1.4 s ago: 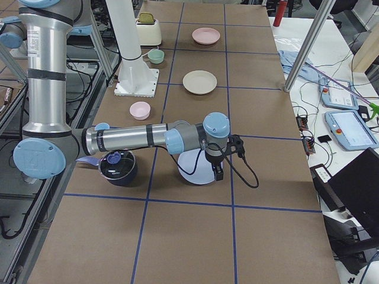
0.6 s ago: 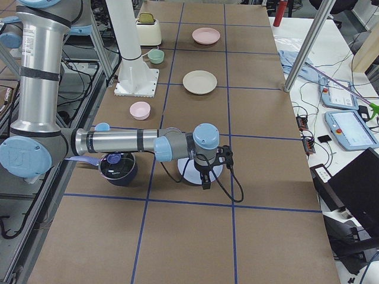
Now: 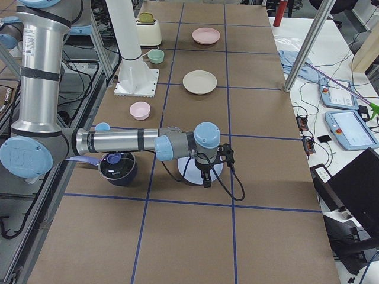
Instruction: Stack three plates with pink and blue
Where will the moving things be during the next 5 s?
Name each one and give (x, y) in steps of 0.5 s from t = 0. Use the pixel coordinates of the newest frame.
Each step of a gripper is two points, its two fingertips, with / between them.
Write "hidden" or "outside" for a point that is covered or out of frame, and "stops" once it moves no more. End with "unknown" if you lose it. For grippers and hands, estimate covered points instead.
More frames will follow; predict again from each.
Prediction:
pink plate: (206, 36) (206, 36) (206, 36) (206, 36) (206, 36) (205, 36) (204, 37) (202, 37) (201, 43) (201, 49) (200, 56)
robot's left gripper: outside/(213, 2) (213, 8)/(210, 12) (210, 17)/(207, 21) (205, 26)/(203, 29) (205, 29)/(203, 32) (205, 31)/(204, 33) (204, 33)/(203, 33) (204, 33)/(204, 33) (205, 31)/(205, 31) (208, 33)/(208, 33) (200, 49)/(200, 49)

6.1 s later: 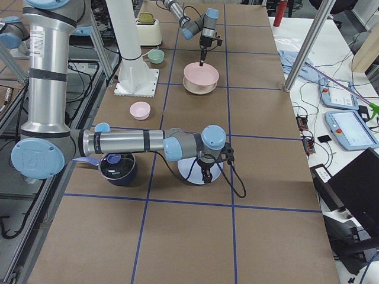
pink plate: (201, 74) (201, 76) (200, 77) (200, 79) (200, 80) stops
blue plate: (200, 164) (200, 164) (200, 164) (200, 164) (200, 164) (200, 164) (200, 164) (200, 164) (200, 164) (201, 160) (203, 154)
robot's left gripper: (202, 68)/(202, 68) (204, 70)/(204, 70) (203, 71)/(203, 71) (200, 72)/(200, 72) (200, 72)/(200, 72) (202, 66)/(202, 67) (206, 56)/(206, 56) (207, 54)/(207, 54) stops
robot's right gripper: (200, 161)/(204, 179) (200, 161)/(204, 179) (200, 161)/(204, 179) (200, 160)/(204, 179) (200, 160)/(204, 178) (200, 158)/(204, 176) (201, 162)/(202, 180) (201, 179)/(201, 197) (201, 178)/(200, 196) (200, 177)/(200, 190) (200, 178)/(200, 180)

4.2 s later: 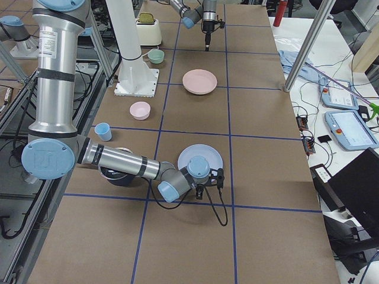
blue plate: (200, 164) (202, 158) (203, 152) (211, 119) (210, 94) (203, 79) (201, 79) stops
robot's left gripper: (207, 53)/(207, 53) (207, 52)/(207, 53) (206, 52)/(206, 52) (207, 45)/(206, 46) (206, 43)/(205, 44) (206, 43)/(205, 44) (206, 43)/(205, 44) (206, 43)/(205, 44) (206, 43)/(205, 44) (208, 41)/(206, 42) (214, 30)/(210, 32)
robot's right gripper: (201, 177)/(200, 194) (200, 180)/(200, 186) (202, 172)/(202, 173) (210, 135)/(210, 136) (208, 99)/(208, 100) (198, 90)/(197, 91) (194, 89)/(194, 90) (194, 89)/(194, 89) (196, 85)/(193, 93) (204, 87)/(200, 99) (212, 114)/(210, 127)

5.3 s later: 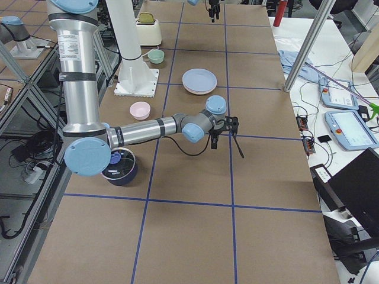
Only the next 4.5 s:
robot's left gripper: (218, 21)/(213, 24) (221, 8)/(216, 12) (221, 3)/(217, 8) (221, 2)/(217, 6) (222, 1)/(218, 5) outside/(217, 4) stops
robot's right gripper: (215, 133)/(214, 148) (215, 162)/(217, 181) (213, 170)/(216, 189) (214, 168)/(216, 188) (214, 167)/(217, 187) (213, 166)/(215, 186) (211, 164)/(214, 184) (207, 163)/(210, 183) (205, 165)/(207, 185) (203, 167)/(204, 187)

